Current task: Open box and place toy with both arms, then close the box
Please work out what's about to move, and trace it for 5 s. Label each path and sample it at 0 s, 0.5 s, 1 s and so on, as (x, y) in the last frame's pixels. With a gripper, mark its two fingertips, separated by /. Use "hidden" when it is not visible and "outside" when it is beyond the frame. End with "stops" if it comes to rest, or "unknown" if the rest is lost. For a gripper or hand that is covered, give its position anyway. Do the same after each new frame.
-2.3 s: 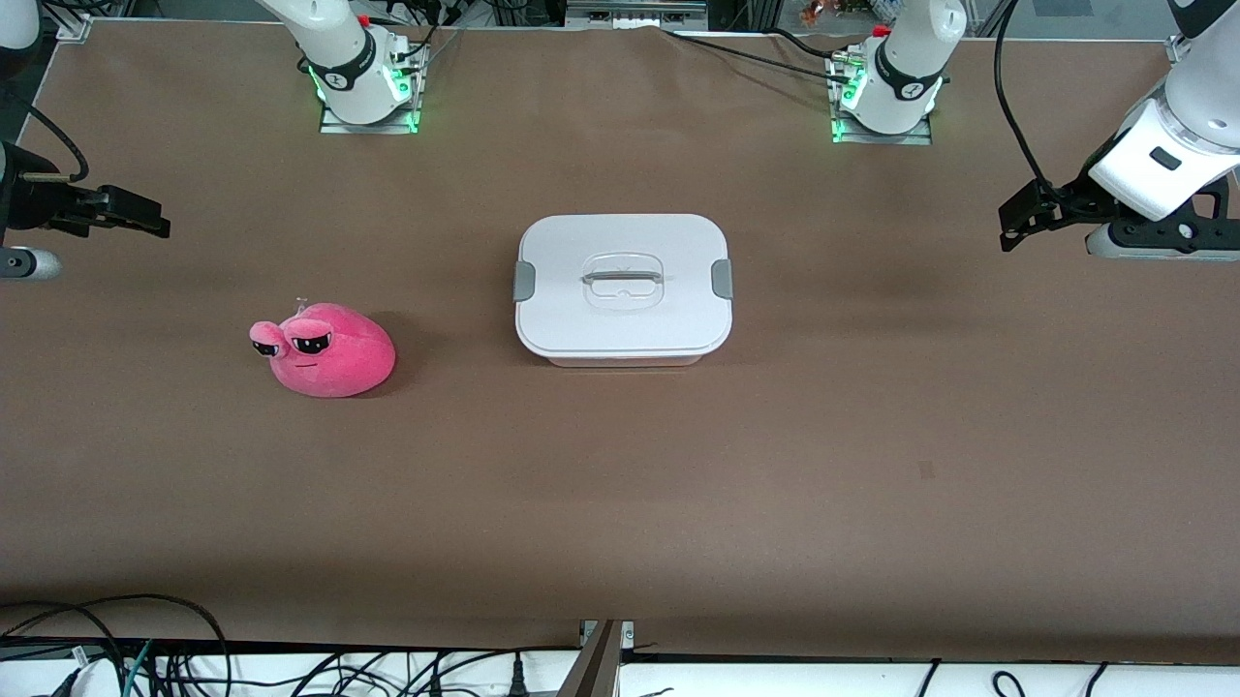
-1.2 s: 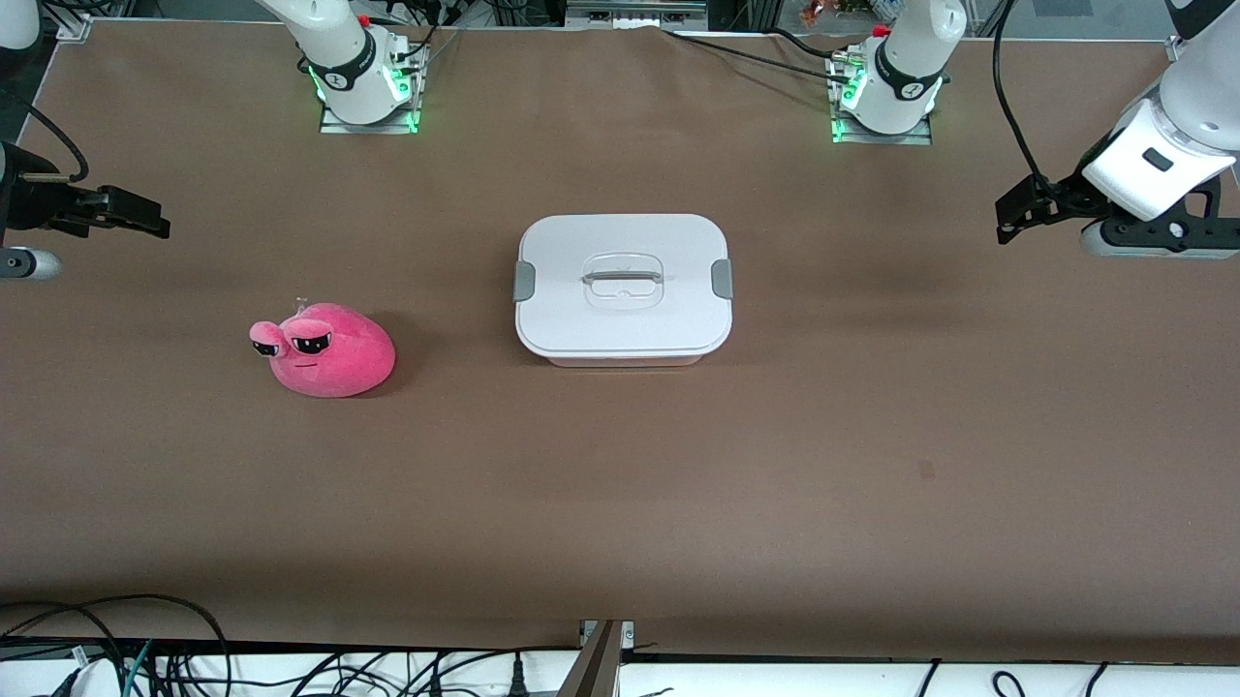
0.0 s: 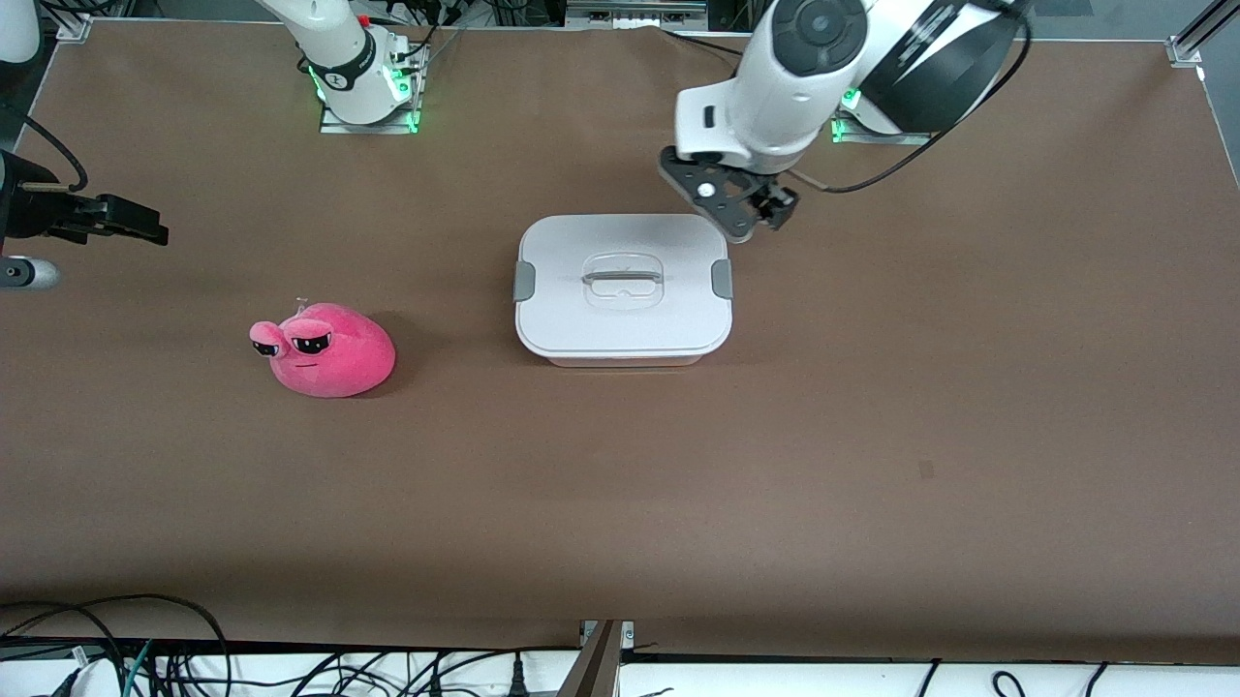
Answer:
white box lid with handle: (622, 285) (622, 285) (622, 285) (622, 285) (622, 284) (622, 283) (661, 262) (789, 304) (944, 340) (992, 329) (988, 324)
robot's left gripper: (710, 171)/(758, 217) (646, 207)/(674, 263) (624, 218)/(635, 272) (621, 244)/(629, 295) (625, 262)/(628, 286) (626, 273)/(626, 277) (650, 234)/(650, 239) (794, 290)/(795, 294) (950, 332)/(951, 337) (1017, 326)/(1017, 331) (1001, 320)/(1001, 325)
robot's right gripper: (89, 236)/(163, 237) (112, 257)/(182, 258) (133, 270)/(201, 270) (172, 303)/(235, 296) (205, 321)/(265, 305) (219, 331)/(276, 311) (234, 337)/(290, 316) (241, 338)/(296, 317) (242, 337)/(296, 312) (236, 332)/(283, 296) (241, 350)/(282, 307)

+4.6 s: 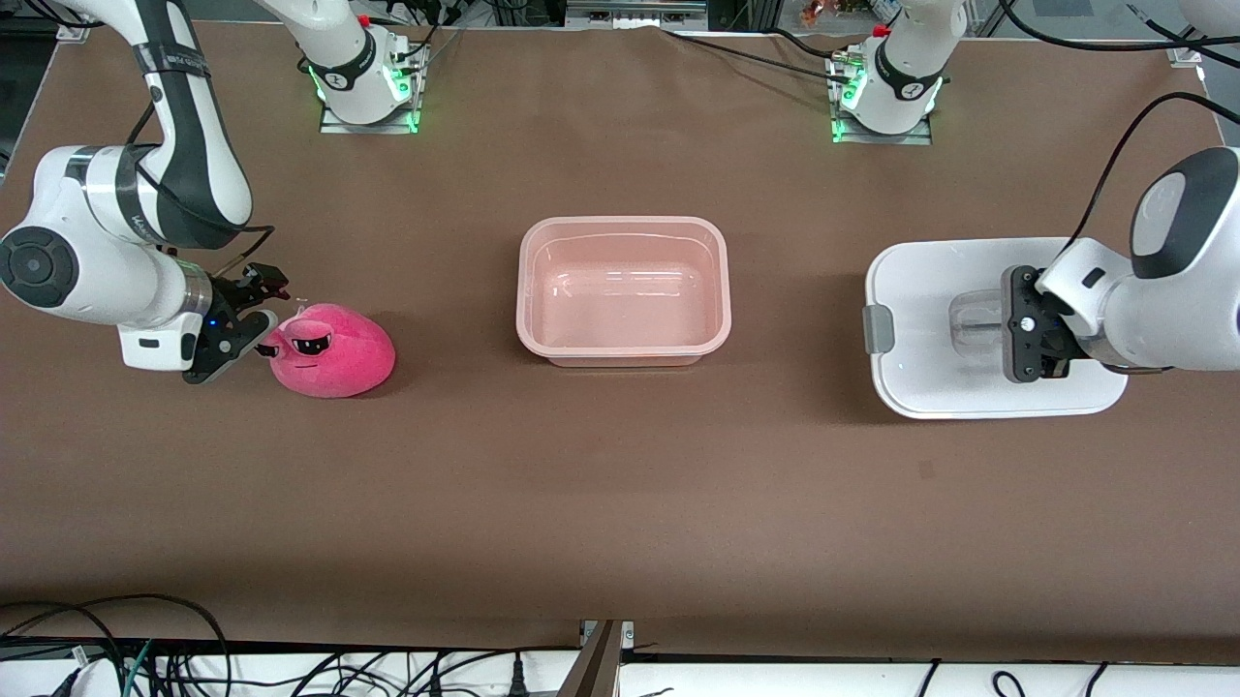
pink plush toy: (325, 350) (325, 350) (325, 350) (325, 350) (327, 338) (335, 323) (422, 297) (479, 275) (510, 268) (547, 258) (565, 261)
robot's right gripper: (235, 333)/(281, 296) (242, 351)/(283, 308) (242, 363)/(279, 317) (260, 351)/(275, 333) (267, 340)/(274, 333) (280, 297)/(287, 292) (371, 262)/(380, 259) (458, 214)/(467, 213) (499, 214)/(508, 213) (536, 204)/(544, 204) (554, 214)/(562, 215)

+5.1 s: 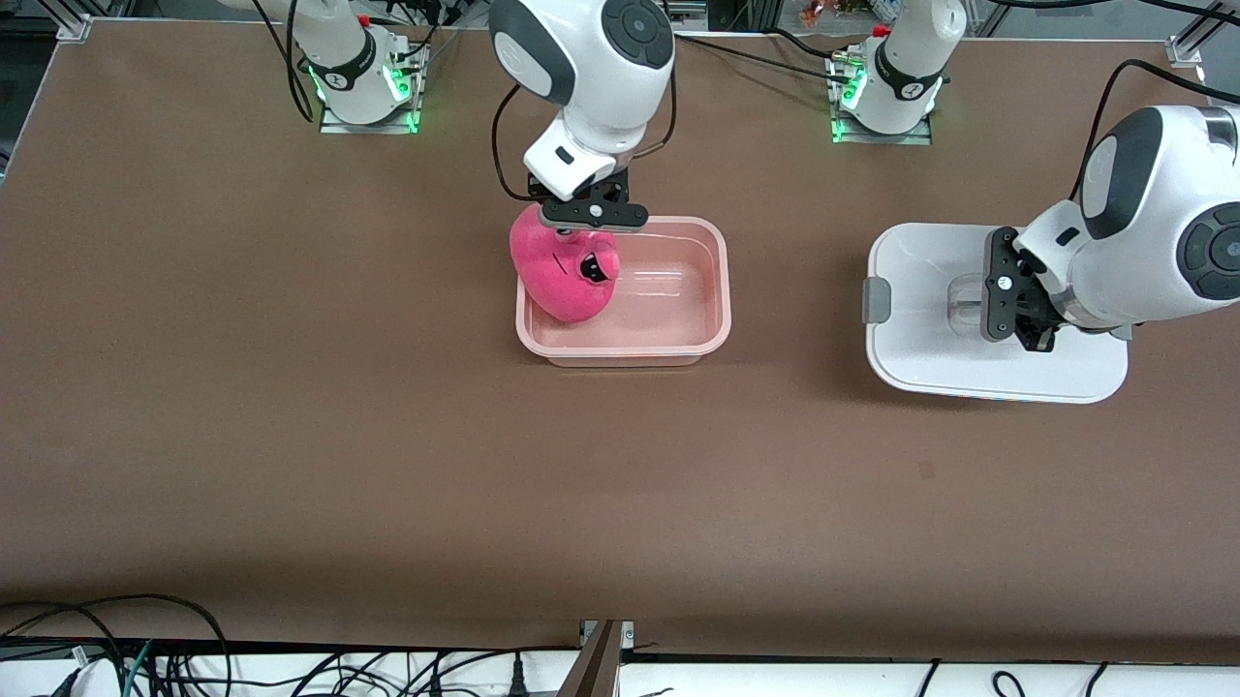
pink plush toy: (566, 263) (579, 269) (634, 297) (639, 298) (645, 296) (652, 296) (654, 298) (651, 301) (646, 302) (640, 302) (635, 303)
robot's right gripper: (563, 222)/(570, 223) (592, 238)/(600, 239) (619, 262)/(626, 262) (634, 261)/(641, 262) (649, 263)/(656, 265) (664, 262)/(674, 264) (660, 269)/(698, 275) (653, 277)/(706, 286) (644, 278)/(697, 287) (621, 278)/(676, 285) (604, 285)/(659, 290)

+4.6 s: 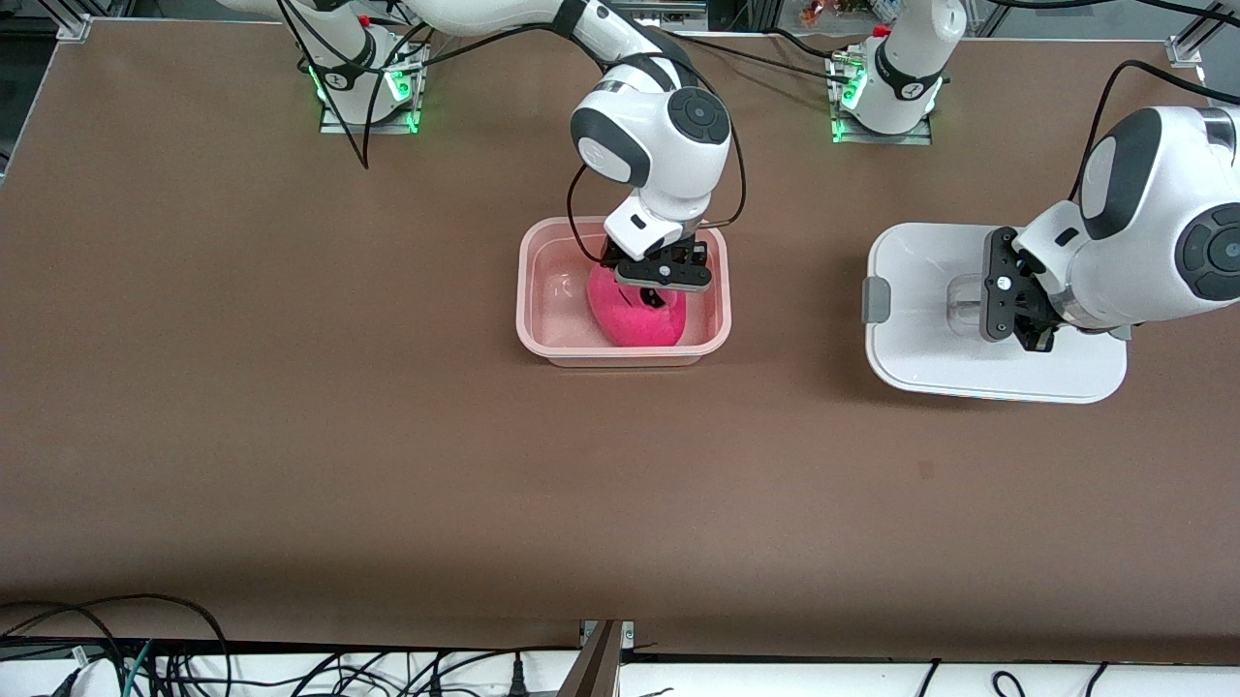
pink plush toy: (637, 302) (635, 303) (632, 304) (630, 304) (627, 304) (659, 289) (659, 294) (646, 306) (615, 310) (591, 307) (586, 305)
robot's right gripper: (618, 280)/(673, 286) (604, 286)/(655, 290) (611, 288)/(647, 291) (624, 291)/(632, 291) (623, 287)/(629, 288) (654, 262)/(660, 263) (682, 246)/(688, 247) (637, 294)/(643, 296) (586, 322)/(592, 323) (564, 288)/(570, 290) (563, 265)/(569, 267)

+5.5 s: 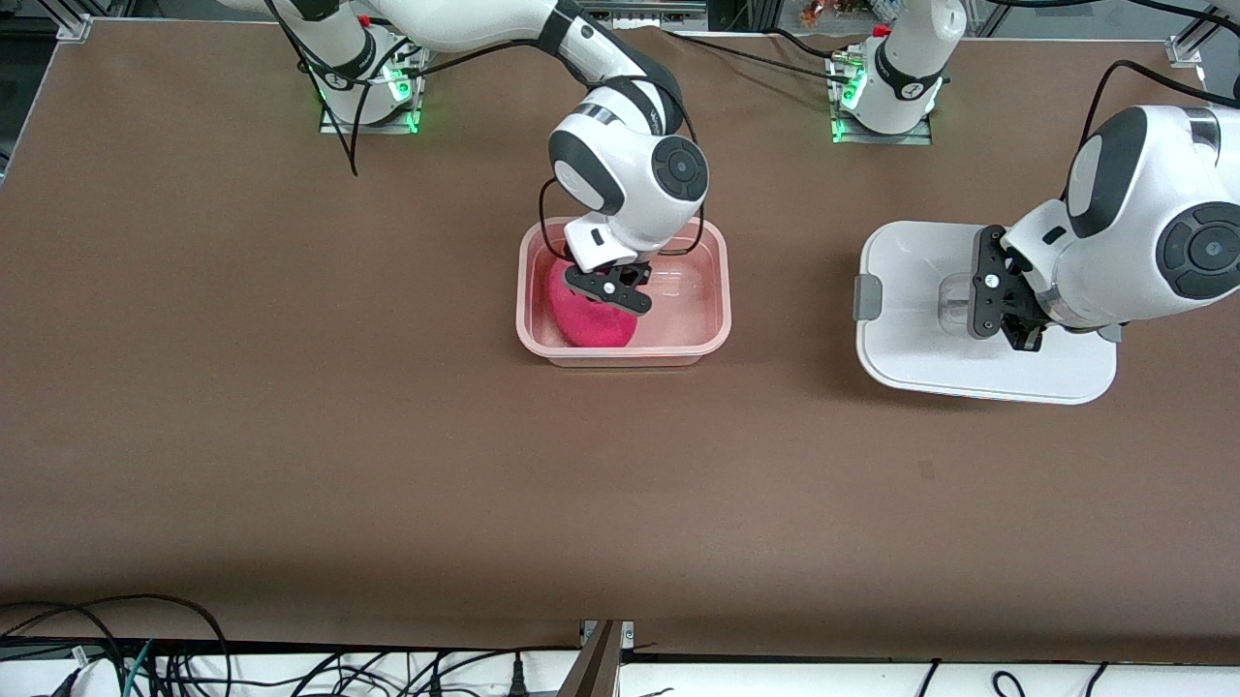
white box lid with handle: (988, 312) (988, 312) (988, 312) (988, 312) (988, 312) (988, 312) (986, 312) (983, 312) (904, 300) (769, 276) (662, 266)
pink plush toy: (595, 304) (625, 296) (629, 295) stops
robot's left gripper: (999, 305)/(999, 309) (999, 305)/(999, 310) (999, 305)/(999, 310) (999, 305)/(999, 310) (999, 305)/(999, 310) (999, 305)/(999, 310) (999, 305)/(999, 310) (996, 305)/(996, 309) (913, 292)/(912, 297) (769, 260)/(768, 264) (664, 251)/(663, 256)
robot's right gripper: (592, 280)/(598, 282) (655, 286)/(660, 288) (671, 277)/(707, 289) (671, 273)/(715, 290) (669, 270)/(715, 285) (651, 253)/(703, 265) (637, 243)/(692, 254) (627, 233)/(684, 244) (518, 275)/(585, 284) (363, 330)/(432, 344) (205, 332)/(277, 344)

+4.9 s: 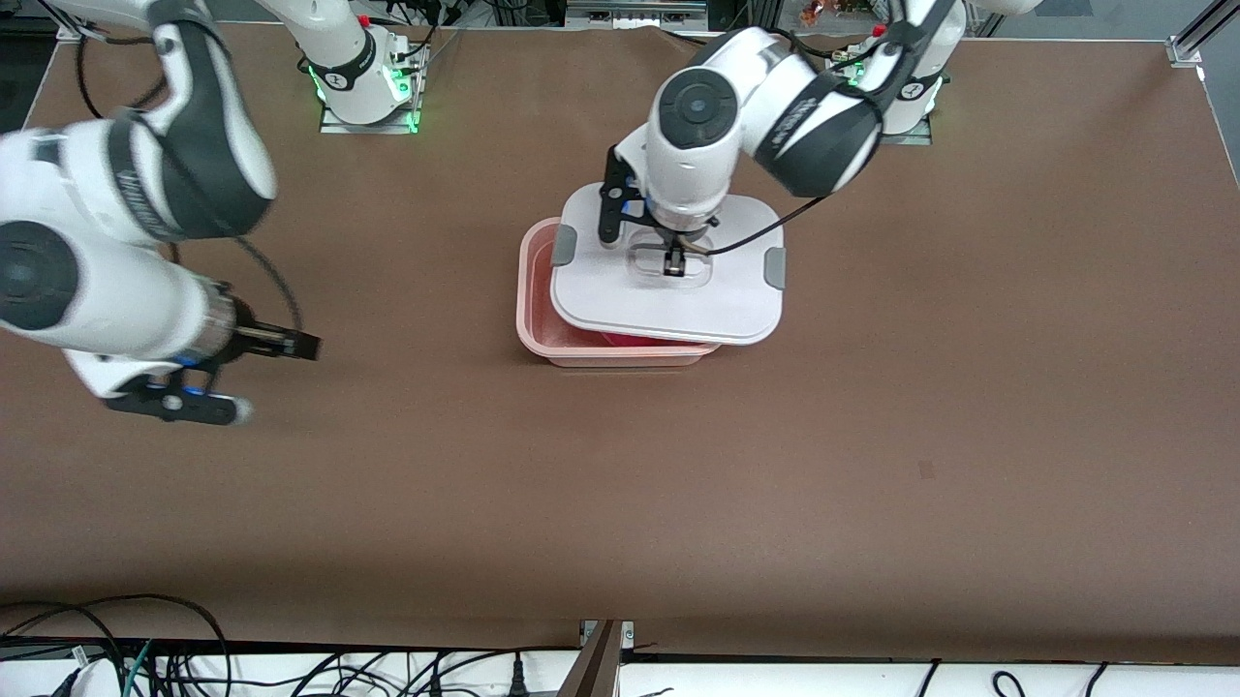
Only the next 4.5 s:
white box lid with handle: (668, 263) (624, 279) stops
robot's left gripper: (673, 250)/(673, 254) (627, 264)/(627, 268) (621, 277)/(621, 281) (626, 275)/(625, 279) (628, 273)/(627, 277) (629, 243)/(628, 278) (669, 194)/(704, 243) (813, 236)/(882, 271) (962, 252)/(1042, 272) (1002, 247)/(1081, 246)
robot's right gripper: (232, 338)/(303, 351) (86, 280)/(159, 289) (69, 241)/(142, 251) (82, 235)/(155, 245) (90, 238)/(163, 246) stops

